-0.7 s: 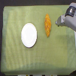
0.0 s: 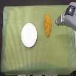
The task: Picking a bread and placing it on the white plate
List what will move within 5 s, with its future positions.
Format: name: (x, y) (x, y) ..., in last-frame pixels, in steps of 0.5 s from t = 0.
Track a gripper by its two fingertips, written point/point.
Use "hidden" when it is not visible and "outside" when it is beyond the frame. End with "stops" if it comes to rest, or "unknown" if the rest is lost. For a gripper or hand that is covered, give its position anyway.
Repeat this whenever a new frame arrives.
robot gripper: (58, 26)/(68, 26) (55, 22)/(64, 23) (50, 19)/(59, 20) (46, 19)/(55, 19) (44, 20)/(53, 20) (44, 21)/(52, 21) (44, 21)/(52, 22) (44, 22)/(52, 22) (45, 22)/(51, 22) (45, 22)/(50, 22) (46, 21)/(50, 22)

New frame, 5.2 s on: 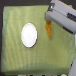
golden bread loaf: (48, 25) (44, 29) (34, 32) (27, 35) (27, 35) (26, 35) (26, 35) (26, 35) (27, 34) stops
robot gripper: (46, 21)/(51, 21) (42, 24)/(47, 25) (32, 27)/(36, 28) (25, 29)/(30, 30) (24, 30)/(29, 30) (24, 30)/(29, 31) (23, 31)/(29, 31) (22, 30)/(29, 31) (21, 30)/(30, 30) (29, 25)/(39, 26) (37, 21)/(47, 22)

